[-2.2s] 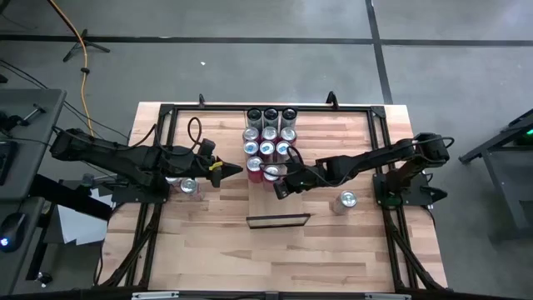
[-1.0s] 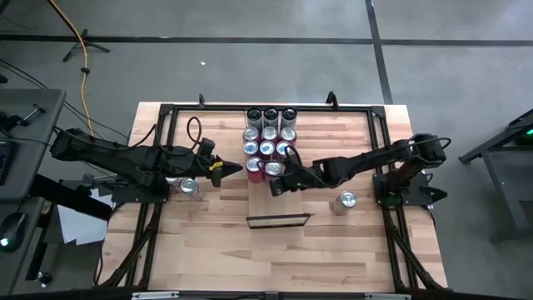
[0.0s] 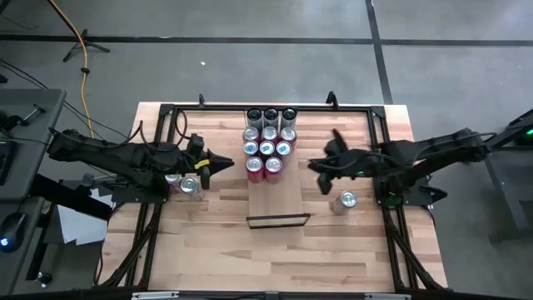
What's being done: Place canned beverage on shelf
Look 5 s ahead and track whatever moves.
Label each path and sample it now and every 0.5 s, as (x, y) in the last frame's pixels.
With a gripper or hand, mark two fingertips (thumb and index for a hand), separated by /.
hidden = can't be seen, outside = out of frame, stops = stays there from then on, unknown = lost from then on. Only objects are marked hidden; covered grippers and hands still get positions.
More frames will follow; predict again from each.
silver beverage can: (344, 203) (344, 203) (344, 203) (344, 203) (344, 203) (344, 203) hidden hidden hidden (307, 186) hidden
robot's left gripper: (233, 162)/(233, 162) (245, 163)/(245, 163) stops
robot's right gripper: (308, 166)/(308, 166) (317, 158)/(317, 158) (315, 161)/(315, 161) (315, 179)/(318, 171) (343, 204)/(350, 188) (343, 195)/(360, 186) (341, 205)/(358, 193) (340, 206)/(354, 193) (344, 206)/(354, 195) (322, 188)/(330, 174) (299, 194)/(304, 178)

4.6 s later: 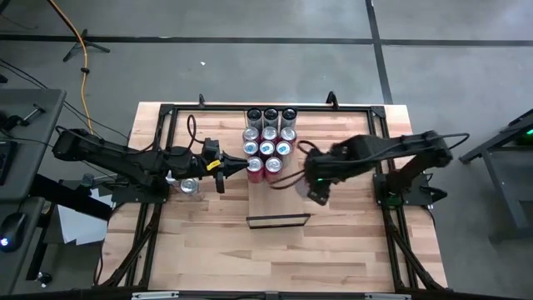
silver beverage can: (307, 186) hidden hidden hidden hidden hidden hidden hidden (291, 197) stops
robot's right gripper: (314, 187)/(322, 172) (297, 195)/(302, 180) (293, 199)/(299, 182) (291, 200)/(297, 182) (288, 201)/(294, 183) (287, 201)/(293, 183) (284, 203)/(291, 182) (283, 189)/(288, 166) (317, 188)/(325, 165) (327, 201)/(334, 181) (312, 200)/(313, 198)

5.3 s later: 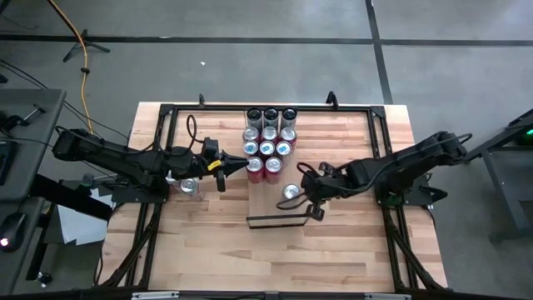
silver beverage can: (291, 197) (290, 196) (282, 194) (277, 192) (271, 191) (265, 189) (258, 188) stops
human hand: outside outside outside outside outside outside outside (473, 11)/(464, 15) (461, 45)/(451, 45) (489, 117)/(480, 118) (521, 197)/(508, 197)
robot's left gripper: (247, 161)/(247, 161) (248, 161)/(248, 161) (247, 160)/(247, 160) (247, 159)/(247, 159) (247, 159)/(247, 159) (247, 159)/(247, 159) (247, 159)/(247, 159) (246, 159)/(246, 159) (223, 152)/(223, 152) stops
robot's right gripper: (306, 194)/(306, 194) (301, 198)/(301, 198) (291, 197)/(291, 197) (288, 193)/(288, 193) (284, 186)/(284, 186) (276, 189)/(276, 189) (270, 189)/(270, 189) (269, 189)/(269, 189) (299, 173)/(299, 173) (308, 171)/(308, 171) (304, 165)/(304, 165)

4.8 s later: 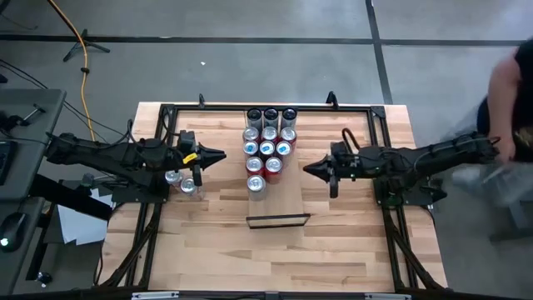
robot's left gripper: (225, 153)/(225, 153) (225, 154)/(225, 154) (224, 152)/(224, 153) (217, 143)/(220, 158) (205, 154)/(213, 172) (185, 167)/(192, 187) (186, 171)/(185, 192) (189, 177)/(188, 197) (192, 179)/(192, 196) stops

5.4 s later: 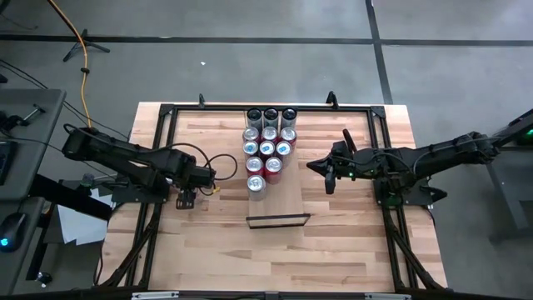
silver can with pink label: (192, 189) (193, 189) (195, 189) (220, 174) (235, 161) (239, 146) (248, 146) (251, 142) (256, 141) (262, 142) (271, 141)
robot's left gripper: (192, 183)/(191, 195) (192, 183)/(191, 195) (194, 182)/(194, 194) (213, 166)/(213, 180) (225, 146)/(227, 161) (225, 137)/(230, 151) (238, 141)/(243, 145) (238, 138)/(244, 140) (246, 134)/(254, 137) (258, 143)/(266, 146) (258, 139)/(266, 143)
robot's right gripper: (307, 165)/(307, 165) (308, 165)/(308, 165) (309, 166)/(309, 166) (307, 165)/(307, 165) (302, 159)/(301, 148) (280, 170)/(284, 147) (270, 169)/(274, 141) (271, 151)/(281, 124) (266, 160)/(272, 133) (265, 154)/(271, 131) (266, 148)/(271, 130)

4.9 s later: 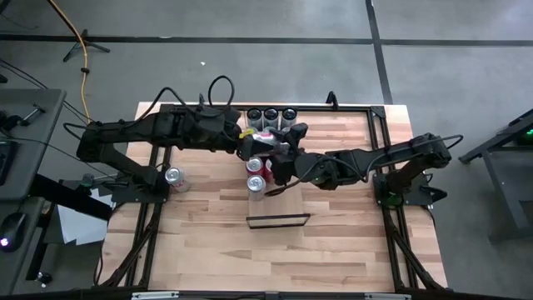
silver can with pink label: (266, 142) (291, 136) (311, 136) (311, 165) (309, 184) (306, 186) (302, 187) (299, 188) stops
robot's left gripper: (258, 140)/(266, 144) (251, 130)/(260, 137) (226, 119)/(236, 128) (243, 154)/(243, 162) (242, 151)/(241, 160) (248, 154)/(250, 166) (275, 162)/(277, 180) (280, 170)/(282, 188) (287, 170)/(289, 192) (293, 173)/(294, 195) (292, 176)/(293, 189)
robot's right gripper: (266, 149)/(271, 131) (273, 143)/(279, 126) (315, 137)/(326, 121) (318, 170)/(327, 156) (302, 191)/(308, 179) (298, 195)/(301, 183) (294, 198)/(296, 184) (290, 200)/(293, 182) stops

